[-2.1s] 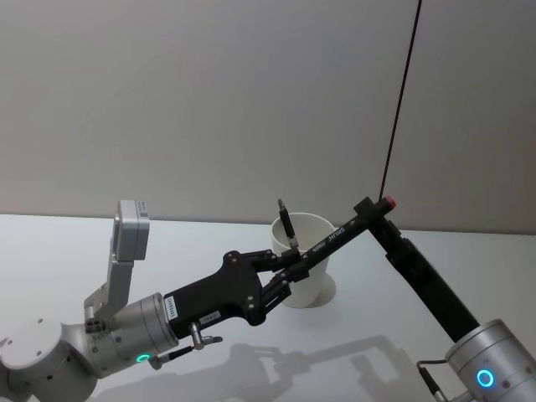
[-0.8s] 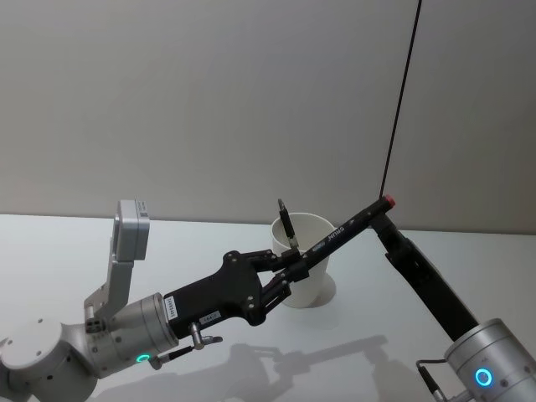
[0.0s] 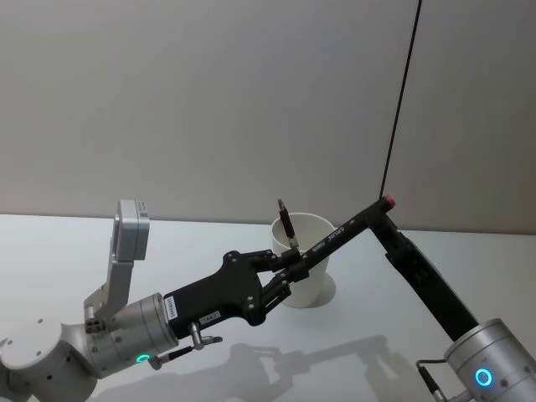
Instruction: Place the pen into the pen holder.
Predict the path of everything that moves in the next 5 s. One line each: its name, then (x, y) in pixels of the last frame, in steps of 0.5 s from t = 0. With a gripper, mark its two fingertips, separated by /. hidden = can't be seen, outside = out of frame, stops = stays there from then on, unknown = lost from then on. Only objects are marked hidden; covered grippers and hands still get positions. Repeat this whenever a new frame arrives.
black marker pen with red ends: (332, 240) (332, 240) (332, 240) (332, 240) (332, 240) (332, 240) (332, 240) (332, 240) (332, 241) (339, 235) (350, 212)
left gripper: (299, 255)/(307, 269) (299, 255)/(307, 269) (299, 255)/(307, 269) (299, 255)/(307, 269) (299, 255)/(307, 269) (299, 255)/(307, 269) (299, 254)/(308, 270) (297, 248)/(313, 276) (293, 242)/(317, 283) stops
right gripper: (368, 209)/(370, 217) (362, 203)/(368, 217) (358, 201)/(367, 217) (353, 198)/(363, 214) (356, 200)/(363, 213) (361, 204)/(365, 213) (363, 206)/(366, 213) (363, 206)/(366, 213) (363, 206)/(366, 213) (369, 200)/(372, 207) (378, 180)/(382, 186)

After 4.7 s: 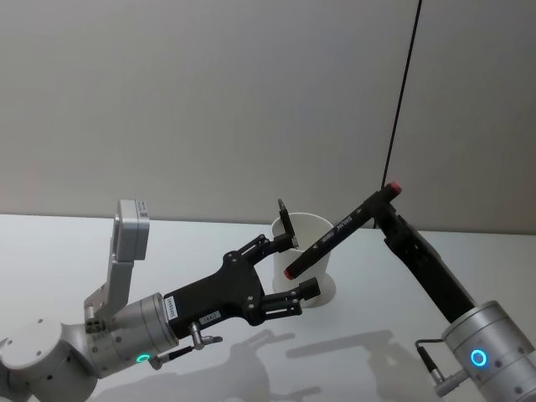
black marker pen with red ends: (343, 230) (356, 201) (368, 171) (356, 166) (338, 183) (332, 212) (321, 240) (310, 254) stops
left gripper: (291, 240)/(317, 286) (291, 240)/(317, 286) (291, 240)/(317, 286) (291, 240)/(317, 286) (291, 240)/(317, 286) (291, 240)/(317, 286) (291, 240)/(317, 286) (291, 240)/(317, 286) (290, 241)/(317, 286) (286, 243)/(316, 286) (268, 248)/(305, 286)
right gripper: (373, 196)/(376, 203) (382, 170)/(387, 175) (392, 143)/(397, 147) (374, 137)/(381, 140) (349, 153)/(358, 153) (330, 164)/(349, 164) (315, 171)/(348, 171) (317, 166)/(362, 167) (335, 161)/(381, 165) (348, 174)/(395, 177) (358, 224)/(410, 219)

